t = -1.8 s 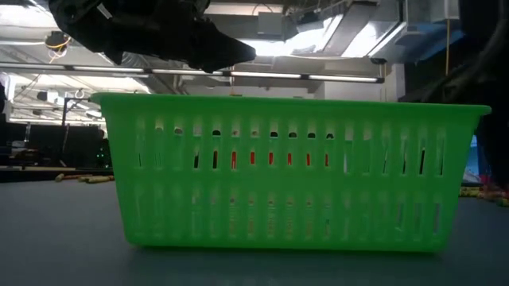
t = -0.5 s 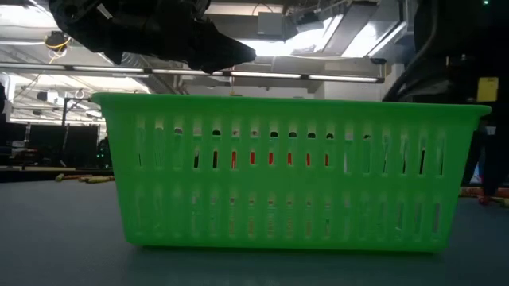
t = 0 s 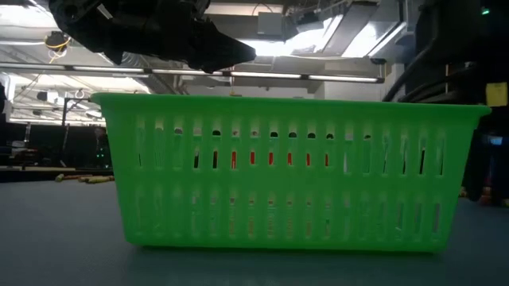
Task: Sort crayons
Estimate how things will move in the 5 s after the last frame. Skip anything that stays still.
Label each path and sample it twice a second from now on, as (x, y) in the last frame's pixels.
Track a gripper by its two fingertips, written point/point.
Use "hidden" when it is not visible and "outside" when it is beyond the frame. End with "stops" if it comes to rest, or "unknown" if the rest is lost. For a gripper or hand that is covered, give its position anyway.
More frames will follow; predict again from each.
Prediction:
red crayon: (484, 199) (471, 200) hidden (326, 66) hidden hidden hidden hidden hidden hidden hidden
red crayon: hidden (496, 198) (496, 198) (496, 198) (496, 198) (496, 198) (496, 198) (496, 198) (496, 198) (495, 193) (491, 167)
robot's left gripper: (255, 55)/(255, 52) (255, 55)/(255, 52) (255, 54)/(255, 51) (244, 60)/(243, 58) (216, 55)/(214, 53) (217, 52)/(215, 49) stops
robot's right gripper: (495, 201)/(474, 195) (474, 197)/(472, 197) (412, 131)/(410, 131) (295, 47)/(295, 48) (261, 114)/(261, 114) (261, 118)/(261, 119) (372, 77)/(365, 83) (493, 135)/(491, 140) outside (507, 206)/outside (479, 181)/(479, 182)

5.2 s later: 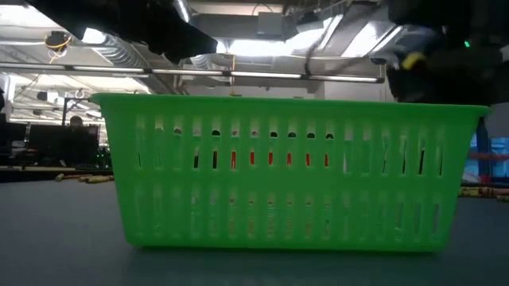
red crayon: (495, 191) (495, 191) (495, 191) (495, 191) (495, 191) (495, 191) (495, 191) hidden (485, 187) hidden hidden
robot's right gripper: (446, 151)/(446, 152) (352, 85)/(352, 86) (289, 110)/(289, 111) (278, 136)/(278, 136) (289, 129)/(289, 132) (385, 94)/(380, 100) (469, 158)/(462, 157) (493, 189)/(487, 187) (491, 190)/(489, 189) (406, 119)/(405, 120) (309, 109)/(309, 111)

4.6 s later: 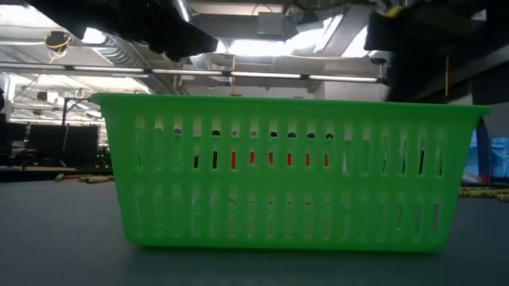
robot's right gripper: (380, 107)/(380, 108) (296, 107)/(296, 108) (262, 135)/(262, 136) (263, 127)/(263, 129) (330, 97)/(327, 103) (475, 124)/(461, 129) outside outside outside outside (348, 94)/(347, 95)

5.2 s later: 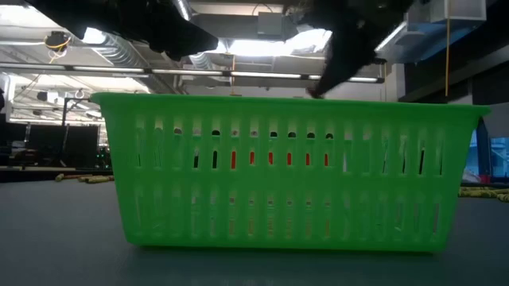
robot's right gripper: (312, 86)/(311, 87) (272, 113)/(272, 113) (272, 120)/(272, 121) (336, 79)/(332, 90) (463, 97)/(452, 105) outside outside outside outside (374, 86)/(373, 87) (301, 100)/(301, 100)

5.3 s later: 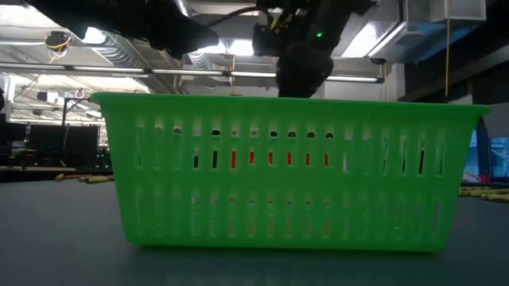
robot's right gripper: (272, 116)/(272, 116) (264, 131)/(264, 130) (326, 79)/(320, 84) (433, 73)/(423, 80) outside outside outside outside outside outside (395, 111)/(395, 112)

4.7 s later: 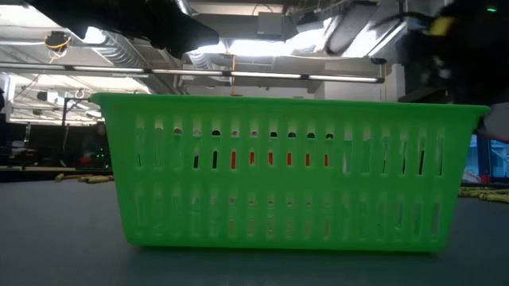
robot's right gripper: (465, 122)/(464, 123) (364, 114)/(363, 114) (274, 99)/(274, 99) (267, 127)/(267, 127) (314, 92)/(309, 97) (416, 35)/(400, 46) outside/(488, 108) outside outside outside outside

